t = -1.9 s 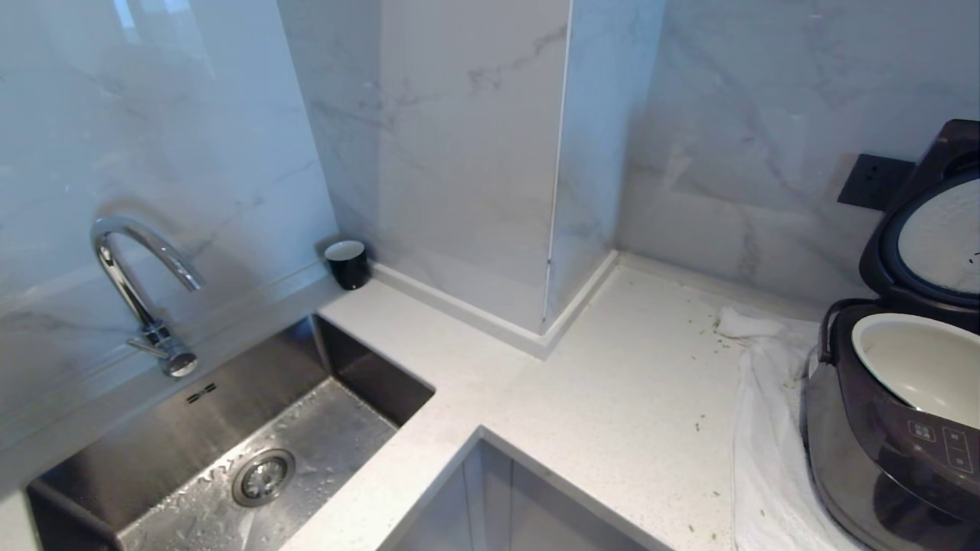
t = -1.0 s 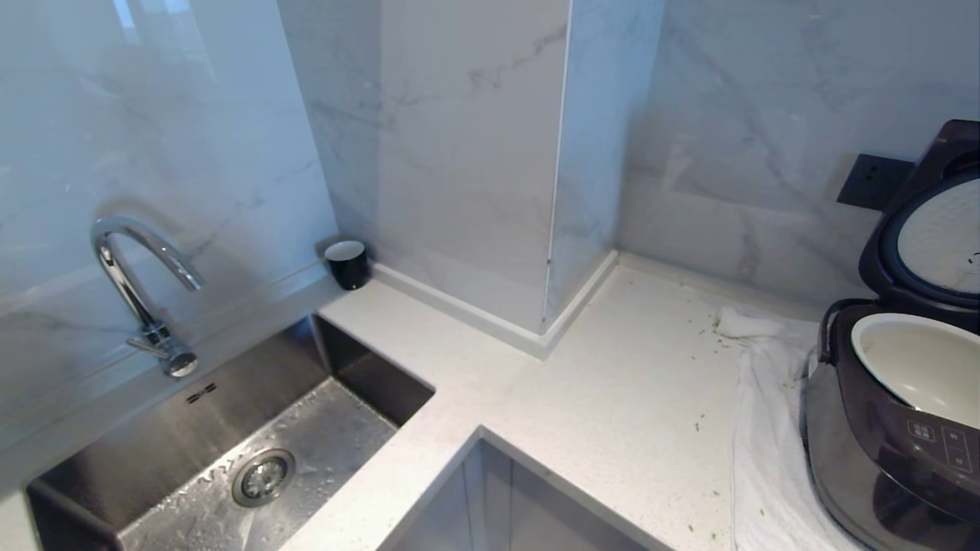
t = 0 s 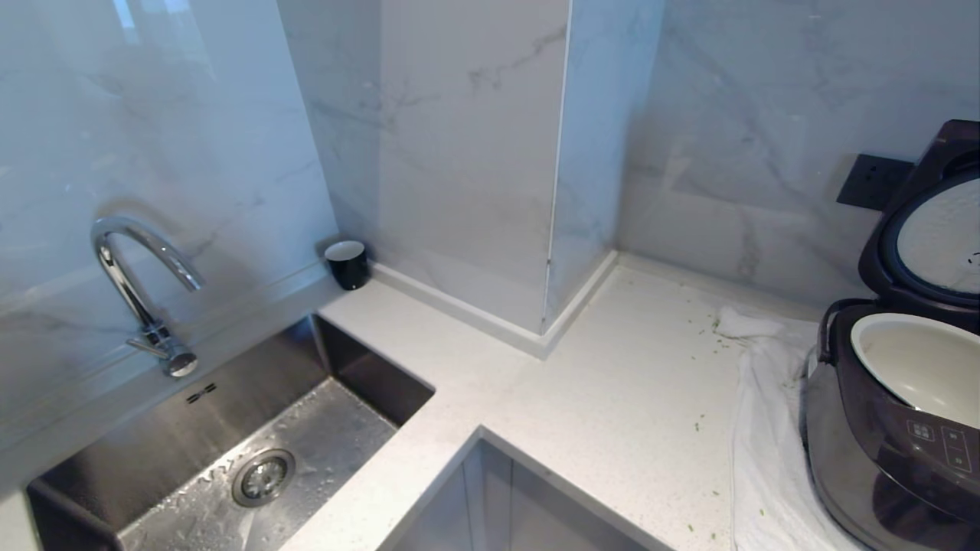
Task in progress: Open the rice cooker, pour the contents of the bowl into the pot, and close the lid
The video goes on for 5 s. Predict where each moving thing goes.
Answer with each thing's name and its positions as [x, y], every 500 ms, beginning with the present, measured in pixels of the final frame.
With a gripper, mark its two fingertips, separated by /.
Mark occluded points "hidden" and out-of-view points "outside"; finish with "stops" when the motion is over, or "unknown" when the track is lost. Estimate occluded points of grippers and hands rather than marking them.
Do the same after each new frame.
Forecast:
robot's right gripper: outside outside outside outside outside outside outside [971, 411]/[971, 410] outside outside outside

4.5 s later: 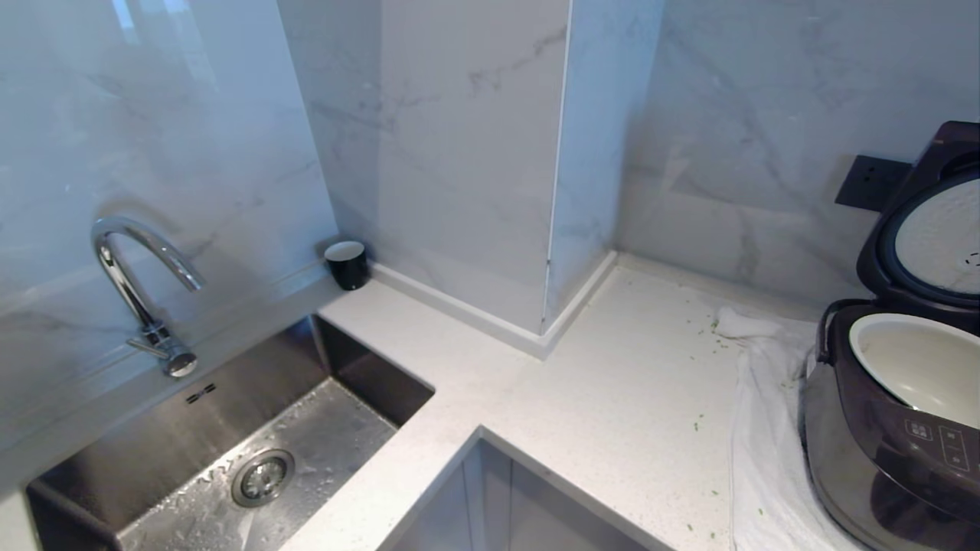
pink bowl of rice and chopped greens: hidden hidden hidden hidden hidden hidden hidden [966, 517] [798, 442] [775, 459] [776, 491]

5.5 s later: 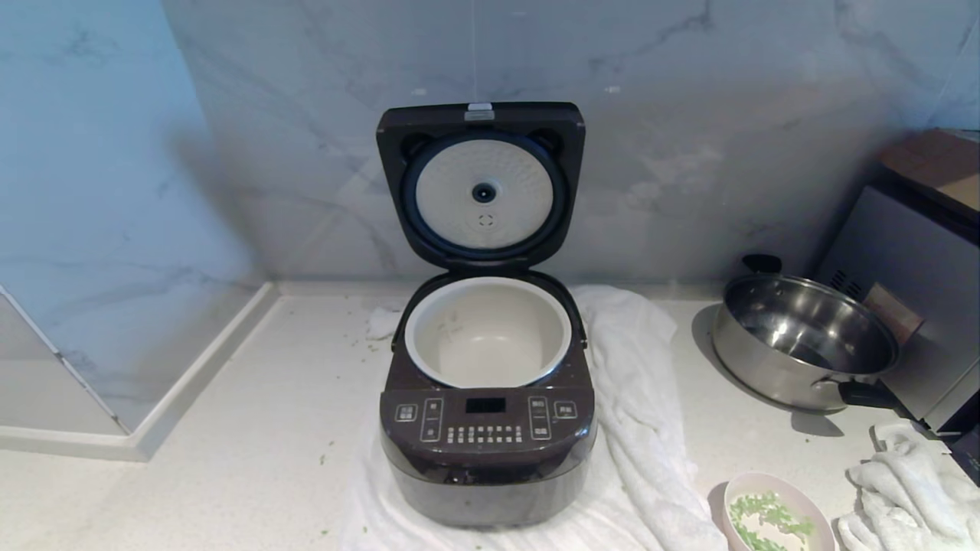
robot's right gripper: outside outside outside outside [883, 524]/[885, 525] [891, 546]/[893, 547] [845, 537]/outside [820, 516]/outside [803, 504]/[872, 543] [784, 487]/[855, 528] [848, 488]/[934, 543]

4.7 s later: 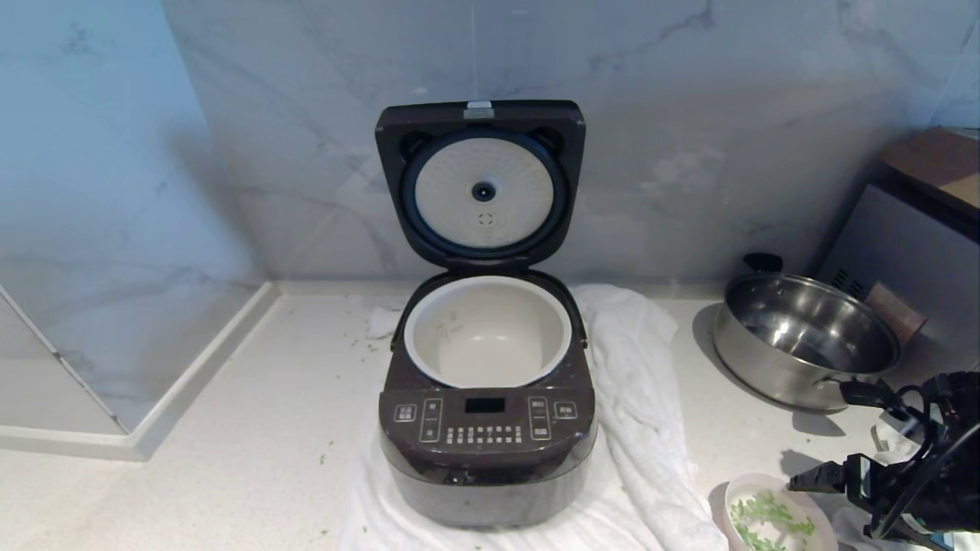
robot's right gripper: [792, 483]/[865, 525] [858, 489]/[941, 544] [818, 489]/[874, 505] [794, 508]/[849, 513] [790, 522]/[850, 525] [774, 522]/[841, 529] [764, 508]/[833, 517] [737, 490]/[804, 499] [727, 496]/[793, 500] [739, 513]/[778, 513] [781, 534]/[788, 534]

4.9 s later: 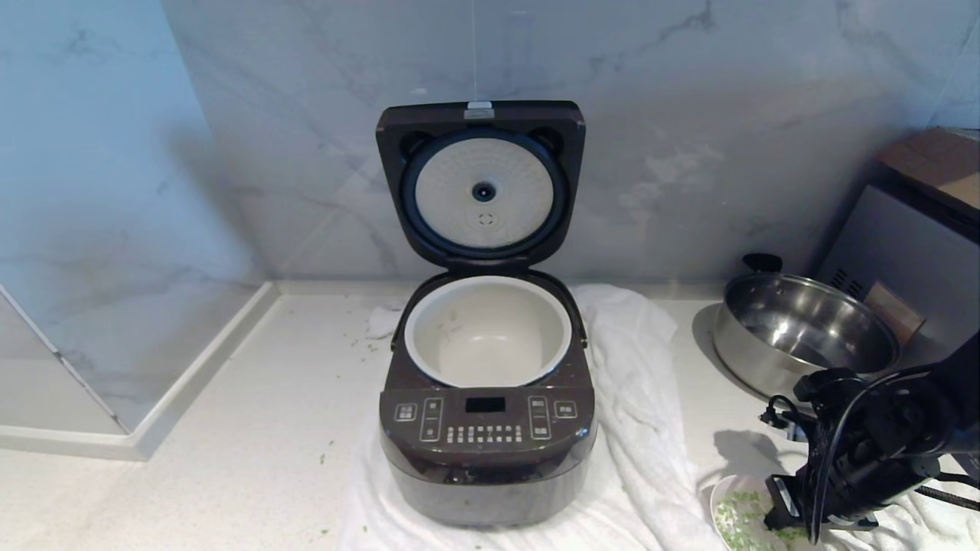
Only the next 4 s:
pink bowl of rice and chopped greens: [766, 527] [774, 529] [782, 519] [795, 509] [808, 481] [814, 430] [782, 362] [731, 313] [675, 292]
robot's right gripper: [768, 529]/[784, 529] [799, 540]/[803, 540] [810, 526]/[813, 526] [821, 516]/[824, 517] [832, 489]/[835, 489] [841, 441]/[844, 442] [812, 364]/[814, 365] [747, 317]/[748, 318] [698, 305]/[699, 307]

